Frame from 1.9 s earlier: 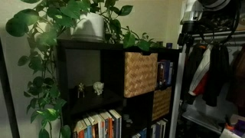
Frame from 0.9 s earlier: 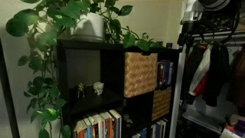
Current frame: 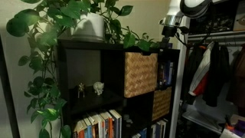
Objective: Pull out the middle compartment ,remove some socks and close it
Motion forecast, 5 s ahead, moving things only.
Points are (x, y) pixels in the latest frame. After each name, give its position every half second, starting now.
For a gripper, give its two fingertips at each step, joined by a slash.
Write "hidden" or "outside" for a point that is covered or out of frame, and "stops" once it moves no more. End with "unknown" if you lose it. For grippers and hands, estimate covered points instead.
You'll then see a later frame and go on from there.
gripper: (162, 53)/(160, 55) (162, 54)/(160, 56) (153, 55)/(150, 57) (146, 54)/(144, 58) (143, 56)/(142, 61) (144, 58)/(143, 62) (149, 59)/(150, 61) (152, 58)/(154, 60) (152, 51)/(151, 52) (154, 50)/(149, 50) (150, 53)/(144, 54)

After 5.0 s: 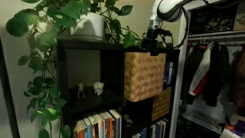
orange striped socks: hidden hidden hidden (148, 55) (151, 51) (155, 43) (154, 40) (151, 43) stops
gripper: (150, 53)/(144, 54) (148, 57)/(141, 57) (146, 59)/(141, 59) (144, 57)/(142, 57) (151, 51)/(150, 51) (156, 41)/(155, 41) (154, 38)/(153, 38) (148, 43)/(147, 44) (149, 38)/(144, 40) (155, 35)/(149, 37) (157, 42)/(152, 43)

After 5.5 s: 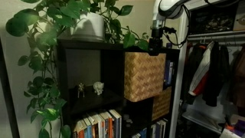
gripper: (157, 53)/(152, 54) (155, 61)/(149, 62) (155, 65)/(150, 66) (153, 66)/(151, 66) (152, 60)/(152, 60) (153, 50)/(153, 49) (153, 55)/(151, 54) (149, 60)/(145, 60) (147, 62)/(143, 64) (147, 65)/(143, 67) (146, 67)/(144, 69)

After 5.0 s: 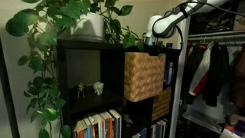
gray rolled socks: hidden hidden hidden hidden (149, 56) (153, 48) (156, 44) (159, 39) (160, 33) (159, 36) (157, 40)
gripper: (146, 67)/(144, 69) (148, 68)/(148, 68) (148, 66)/(148, 66) (147, 61)/(147, 61) (148, 54)/(148, 54) (151, 45)/(151, 45) (156, 40)/(155, 40) (158, 35)/(158, 35) (161, 27)/(160, 27) (160, 30)/(160, 30) (157, 36)/(156, 37)

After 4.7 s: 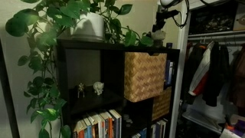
gray rolled socks: (158, 38) (156, 41) (154, 43) stops
gripper: (158, 34)/(158, 34) (156, 37)/(155, 37) (154, 40)/(152, 41) (154, 38)/(149, 41) (154, 31)/(148, 35) (154, 28)/(147, 32) (156, 26)/(149, 28) (156, 30)/(153, 30) (158, 38)/(158, 37) (162, 44)/(162, 44) (159, 54)/(159, 54)

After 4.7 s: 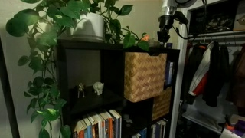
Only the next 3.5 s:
woven wicker basket: (145, 76) (145, 76) (145, 76) (144, 76) (142, 75) (140, 74) stops
gripper: (162, 49)/(161, 49) (158, 57)/(157, 57) (156, 62)/(156, 62) (153, 63)/(153, 63) (149, 63)/(149, 63) (146, 64)/(145, 64) (149, 64)/(149, 64) (157, 60)/(156, 60)

